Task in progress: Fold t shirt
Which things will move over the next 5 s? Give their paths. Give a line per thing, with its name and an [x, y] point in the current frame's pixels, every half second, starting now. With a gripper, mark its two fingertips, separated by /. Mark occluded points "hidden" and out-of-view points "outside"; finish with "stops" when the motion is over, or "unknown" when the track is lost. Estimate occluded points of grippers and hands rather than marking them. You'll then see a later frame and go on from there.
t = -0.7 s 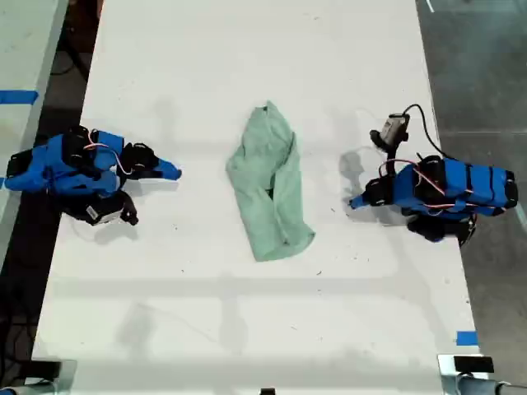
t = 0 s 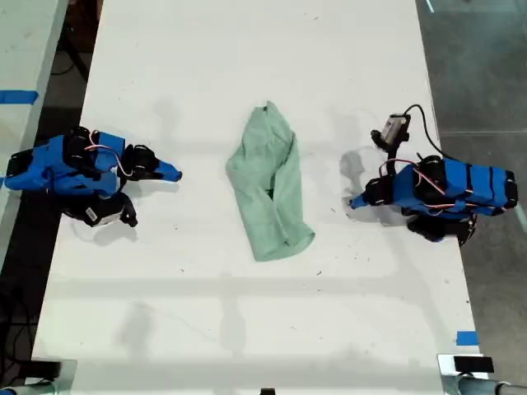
green t-shirt: [270, 184] [270, 184] [270, 184] [270, 184] [270, 184] [270, 184] [268, 185] [265, 188] [269, 164] stops
robot's left gripper: [178, 180]/[178, 180] [178, 183]/[178, 183] [181, 184]/[181, 184] [243, 251]/[249, 252] [256, 256]/[264, 258] [256, 249]/[257, 250] [256, 249]/[256, 249] [239, 235]/[239, 235] [250, 140]/[251, 140] [242, 144]/[250, 144] [221, 101]/[222, 100]
robot's right gripper: [355, 206]/[354, 206] [355, 205]/[354, 205] [362, 198]/[361, 198] [327, 216]/[314, 219] [321, 223]/[305, 227] [318, 226]/[303, 230] [305, 234]/[298, 237] [289, 224]/[286, 224] [297, 138]/[295, 138] [309, 142]/[298, 142] [331, 122]/[318, 119]

